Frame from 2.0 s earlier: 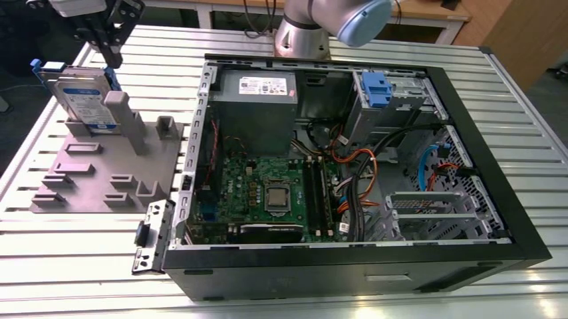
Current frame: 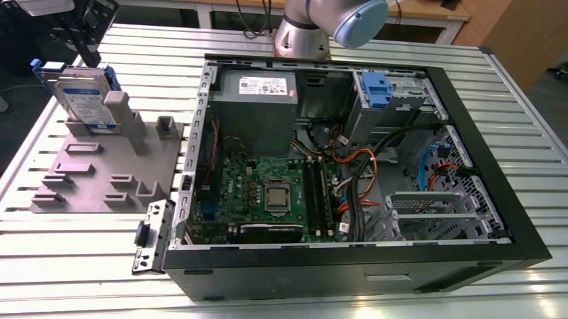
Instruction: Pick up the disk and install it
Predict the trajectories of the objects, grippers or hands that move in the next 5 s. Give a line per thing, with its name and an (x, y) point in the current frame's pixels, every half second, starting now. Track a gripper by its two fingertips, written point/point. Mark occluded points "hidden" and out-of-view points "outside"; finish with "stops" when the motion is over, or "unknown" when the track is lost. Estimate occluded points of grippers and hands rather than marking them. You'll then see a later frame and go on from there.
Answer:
gripper: (95, 62)/(95, 62) (93, 62)/(93, 62) (88, 62)/(87, 62) (81, 62)/(81, 62) (75, 61)/(74, 61) (69, 61)/(69, 61) (64, 58)/(63, 58) (59, 57)/(59, 57) (52, 57)/(52, 57) stops

